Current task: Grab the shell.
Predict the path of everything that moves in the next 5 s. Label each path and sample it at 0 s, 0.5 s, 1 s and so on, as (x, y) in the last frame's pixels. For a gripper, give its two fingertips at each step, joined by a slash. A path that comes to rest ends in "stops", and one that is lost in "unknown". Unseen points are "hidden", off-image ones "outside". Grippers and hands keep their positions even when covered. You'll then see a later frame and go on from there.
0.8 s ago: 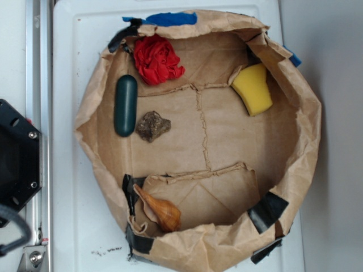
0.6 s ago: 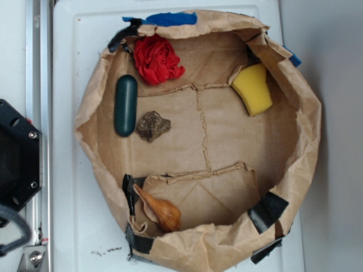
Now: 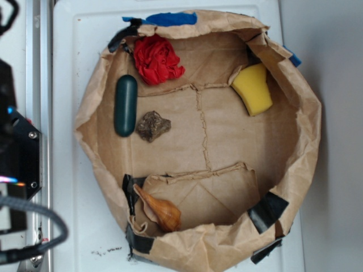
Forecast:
robot's right gripper: (8, 130)/(4, 225) (76, 119)/(77, 206) (123, 127)/(125, 212) (134, 130)/(136, 213) (134, 137)/(132, 218) (134, 137)/(132, 218) (178, 135)/(175, 210) (194, 149)/(177, 217) (197, 162)/(178, 218) (179, 173)/(151, 223) (180, 173)/(150, 223)

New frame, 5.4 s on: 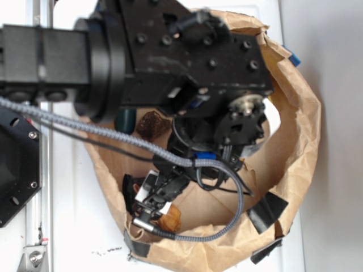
orange conch shell: (161, 211) (161, 211) (161, 211) (162, 211) (165, 211) (171, 211) (174, 210) (177, 212) (189, 189) (203, 159) (211, 141)
robot's right gripper: (180, 173)/(151, 223) (189, 181)/(158, 227) (177, 197)/(142, 238) (168, 206)/(131, 244) (179, 215)/(143, 250) (178, 214)/(141, 247) (175, 217)/(150, 240) (177, 221)/(160, 236) (201, 204)/(188, 222) (215, 169)/(206, 194) (179, 141)/(181, 171)

